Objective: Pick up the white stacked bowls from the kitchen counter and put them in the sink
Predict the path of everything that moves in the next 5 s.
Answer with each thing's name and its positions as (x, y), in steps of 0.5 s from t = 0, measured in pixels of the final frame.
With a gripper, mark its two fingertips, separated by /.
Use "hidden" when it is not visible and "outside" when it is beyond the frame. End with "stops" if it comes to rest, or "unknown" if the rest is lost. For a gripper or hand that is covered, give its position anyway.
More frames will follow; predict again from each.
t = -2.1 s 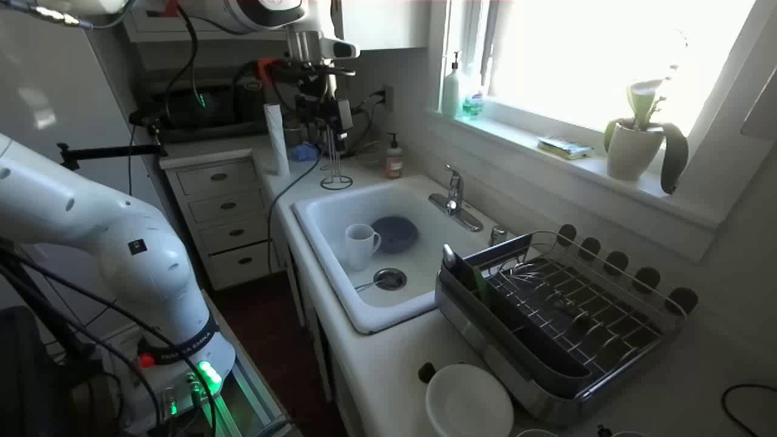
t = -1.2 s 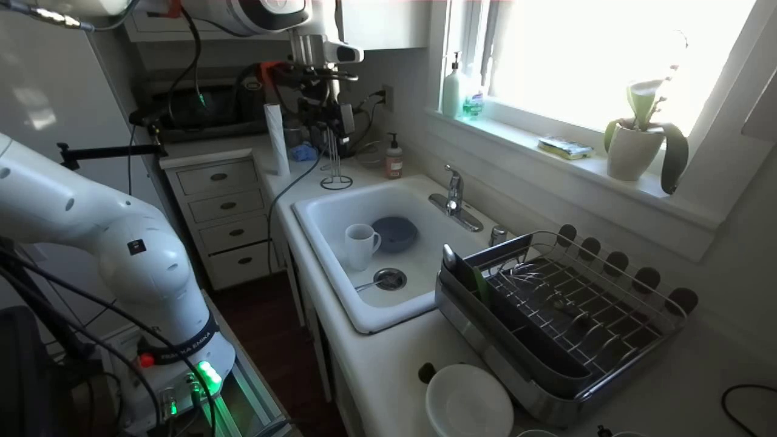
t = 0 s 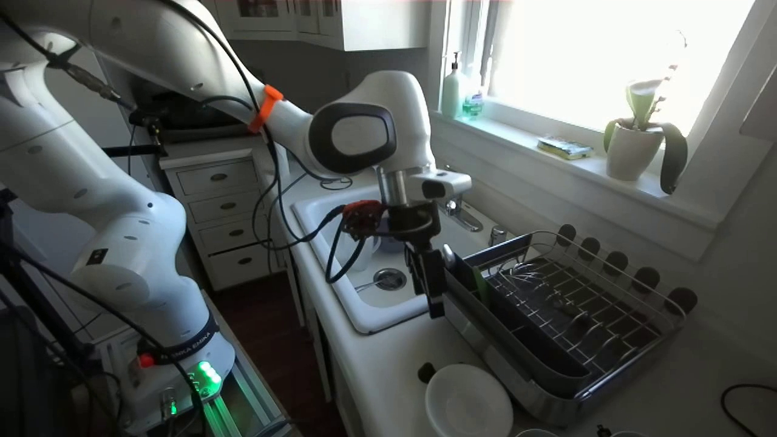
white stacked bowls: (469, 404) (469, 404) (469, 404) (469, 404) (469, 404) (469, 404) (469, 404) (472, 412) (475, 413) (453, 401) (439, 356)
gripper: (439, 313)/(424, 293) (427, 364)/(417, 338) (426, 365)/(415, 340) (448, 378)/(433, 352) (463, 384)/(450, 362) (466, 383)/(452, 361) (466, 390)/(453, 370) (462, 392)/(459, 387) (463, 393)/(461, 389) (447, 383)/(445, 379) (404, 341)/(401, 340)

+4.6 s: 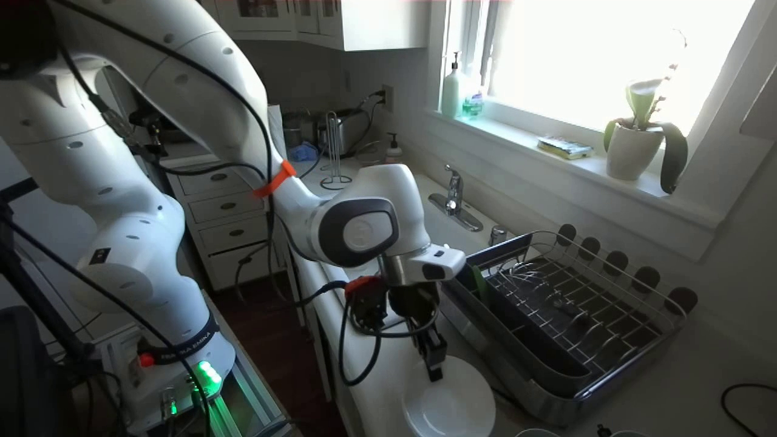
white stacked bowls: (449, 398) (436, 345) (420, 299) (386, 290) (373, 259) (362, 227) (363, 224) (364, 227) (387, 230) (403, 237) (414, 246)
gripper: (438, 378)/(436, 375) (407, 327)/(404, 326) (405, 293)/(401, 293) (369, 283)/(365, 283) (352, 242)/(347, 243) (344, 223)/(340, 225) (344, 224)/(340, 225) (346, 223)/(342, 224) (372, 225)/(369, 226) (396, 231)/(393, 231) (408, 246)/(405, 246)

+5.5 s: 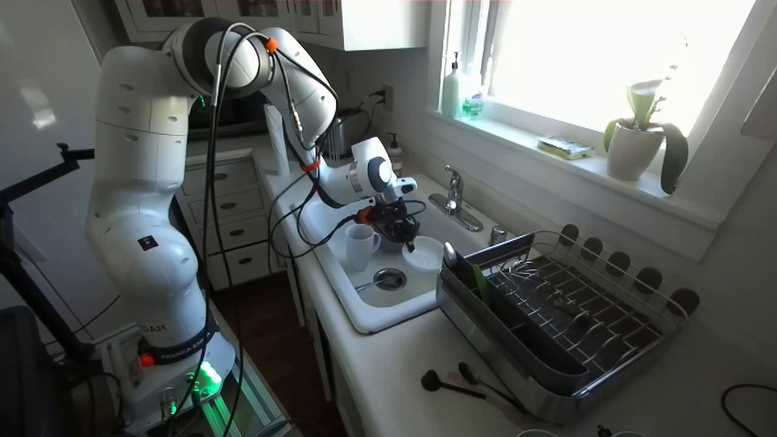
white stacked bowls: (425, 254) (425, 255) (430, 260) (436, 270) (441, 281) stops
gripper: (412, 249)/(409, 249) (411, 250)/(409, 250) (416, 254)/(414, 254) (428, 264)/(425, 263) (432, 274)/(430, 274) (435, 279)/(433, 279) (442, 278)/(435, 276) (443, 279)/(427, 274) (436, 266)/(417, 260) (414, 249)/(397, 239) (398, 220)/(383, 205)

